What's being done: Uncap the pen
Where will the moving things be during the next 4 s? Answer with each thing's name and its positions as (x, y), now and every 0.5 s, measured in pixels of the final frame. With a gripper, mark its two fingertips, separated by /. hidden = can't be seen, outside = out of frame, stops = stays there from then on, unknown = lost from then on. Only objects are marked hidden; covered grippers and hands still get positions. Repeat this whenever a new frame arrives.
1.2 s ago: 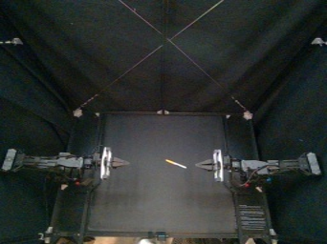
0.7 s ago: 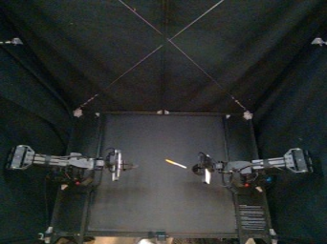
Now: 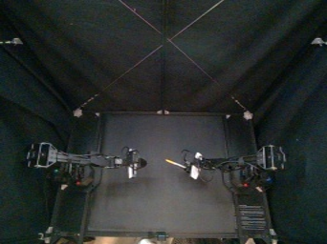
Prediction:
white pen with orange cap: (176, 164) (175, 164) (174, 162) (170, 162) (167, 163) (163, 163) stops
robot's left gripper: (149, 163)/(149, 166) (150, 159)/(150, 169) (150, 156)/(151, 166) (151, 154)/(152, 163) (152, 156)/(153, 166) (154, 160)/(154, 170) stops
robot's right gripper: (187, 175)/(189, 166) (187, 173)/(189, 165) (187, 171)/(188, 168) (180, 168)/(180, 165) (175, 171)/(176, 167) stops

